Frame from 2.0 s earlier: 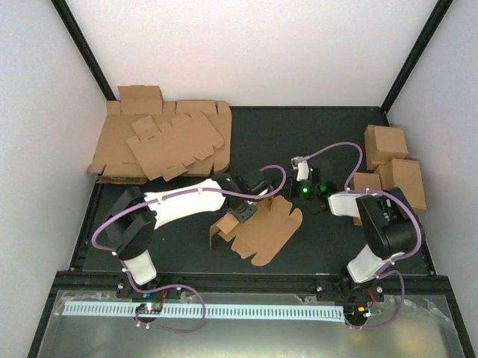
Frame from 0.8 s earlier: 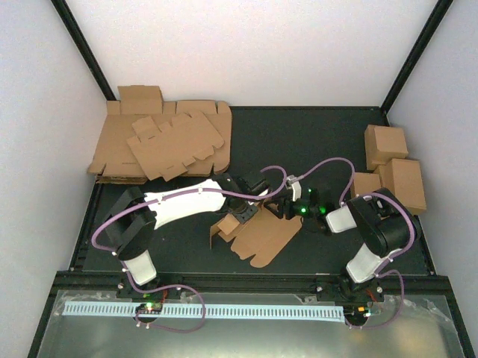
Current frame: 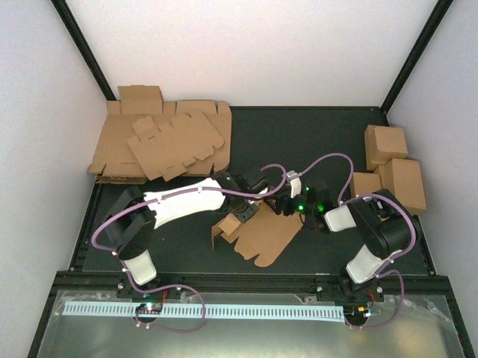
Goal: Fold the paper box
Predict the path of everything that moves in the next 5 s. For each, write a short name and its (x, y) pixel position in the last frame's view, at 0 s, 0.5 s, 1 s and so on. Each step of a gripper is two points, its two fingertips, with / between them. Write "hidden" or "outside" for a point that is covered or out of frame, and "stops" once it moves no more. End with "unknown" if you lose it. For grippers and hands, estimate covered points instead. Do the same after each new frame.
robot's left gripper: (240, 206)/(249, 215) (241, 207)/(250, 216) (241, 207)/(250, 215) (242, 207)/(251, 214) (245, 210)/(254, 216) (245, 211)/(254, 218) (245, 210)/(254, 216) (243, 209)/(251, 215) (242, 208)/(253, 216) (240, 205)/(253, 217) (241, 195)/(255, 215)

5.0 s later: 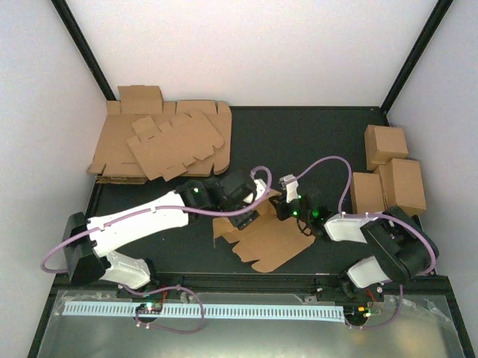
brown cardboard box blank: (264, 230) (267, 232) (268, 232) (270, 233) (272, 235) stops
robot's left gripper: (240, 195)/(255, 215) (244, 196)/(253, 209) (248, 202)/(248, 202) (249, 205)/(249, 205) (248, 206)/(248, 206) (252, 211)/(252, 211) (253, 211)/(253, 211) (249, 209)/(249, 209) (247, 205)/(247, 205) stops
robot's right gripper: (270, 199)/(271, 198) (270, 200)/(271, 199) (270, 200)/(272, 200) (269, 201)/(274, 200) (272, 200)/(272, 200) (271, 201)/(276, 198) (274, 200)/(275, 199) (269, 206)/(281, 201) (268, 210)/(280, 204) (268, 206)/(280, 200) (270, 205)/(279, 200)

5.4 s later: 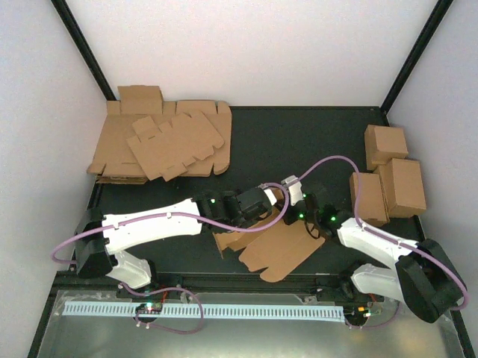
brown cardboard box blank: (272, 238) (273, 221) (274, 204) (275, 188) (280, 179) (284, 177) (286, 175) (287, 174) (272, 171) (261, 172) (259, 188)
robot's left gripper: (247, 204)/(247, 204) (242, 195)/(254, 214) (216, 178)/(243, 196) (209, 187)/(235, 195) (227, 193)/(245, 198) (247, 192)/(263, 198) (255, 195)/(264, 196) (258, 196)/(260, 196) (253, 194)/(253, 194) (242, 190)/(242, 190) (235, 197)/(235, 197)
robot's right gripper: (275, 203)/(277, 202) (278, 202)/(279, 201) (285, 197)/(286, 197) (298, 181)/(299, 182) (303, 174)/(304, 175) (306, 174)/(307, 174) (309, 174)/(310, 175) (309, 176)/(310, 177) (299, 170)/(311, 180) (287, 186)/(306, 193) (281, 193)/(304, 190)

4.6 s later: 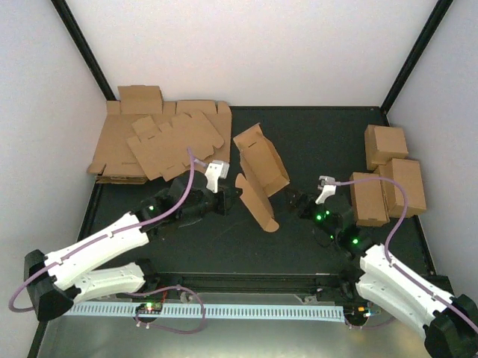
brown cardboard box blank: (261, 175) (258, 192) (257, 205) (260, 206) (267, 205) (273, 207) (275, 202) (275, 193) (269, 191) (267, 198) (266, 183)
robot's left gripper: (241, 191)/(241, 191) (234, 202)/(234, 202) (228, 211)/(228, 211) (229, 210)/(229, 210) (235, 214)/(235, 214) (238, 212)/(238, 212) (238, 203)/(238, 203) (238, 198)/(239, 198) (234, 197)/(234, 197) (232, 203)/(232, 203) (236, 194)/(236, 195)
robot's right gripper: (285, 190)/(305, 194) (280, 189)/(304, 186) (275, 195)/(299, 189) (278, 191)/(302, 184) (280, 188)/(305, 181) (282, 187)/(307, 180) (278, 195)/(301, 185) (286, 193)/(310, 180) (287, 195)/(311, 183) (277, 196)/(300, 186) (286, 191)/(310, 182)

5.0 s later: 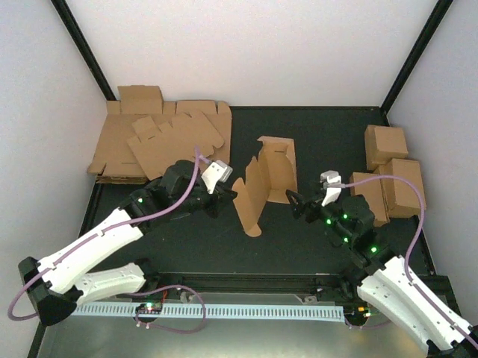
brown cardboard box blank: (266, 181) (281, 197) (279, 208) (275, 216) (272, 219) (271, 218) (264, 205) (262, 202) (257, 203) (254, 203) (253, 203)
robot's left gripper: (236, 194)/(236, 195) (248, 204)/(248, 204) (249, 212)/(249, 212) (240, 213)/(240, 213) (239, 212)/(239, 212) (237, 208)/(237, 208) (233, 204)/(233, 204) (230, 209)/(234, 213) (212, 189)/(229, 200) (227, 162)/(240, 167) (249, 166)/(257, 169)
robot's right gripper: (287, 191)/(310, 182) (295, 192)/(320, 184) (297, 191)/(322, 183) (293, 192)/(318, 185) (289, 194)/(313, 186) (287, 198)/(307, 192) (282, 197)/(297, 193) (280, 197)/(293, 192) (275, 198)/(286, 191) (272, 198)/(283, 190) (271, 197)/(282, 189)

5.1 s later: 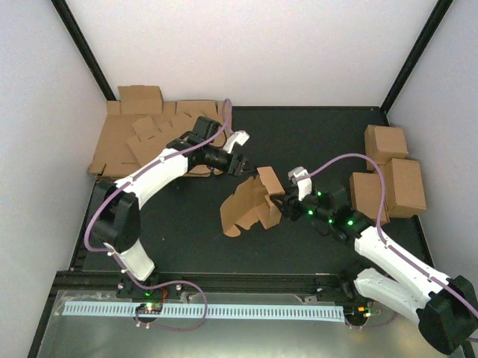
robot's left gripper: (250, 168)/(257, 171) (252, 176)/(260, 178) (254, 176)/(261, 179) (257, 179)/(262, 182) stops
robot's right gripper: (271, 197)/(282, 190) (270, 198)/(281, 190) (270, 198)/(281, 190) (270, 198)/(281, 190) (271, 198)/(284, 189) (272, 199)/(288, 187) (272, 195)/(291, 181) (276, 190)/(295, 173) (274, 173)/(286, 167) (267, 189)/(274, 184) (267, 192)/(277, 183)

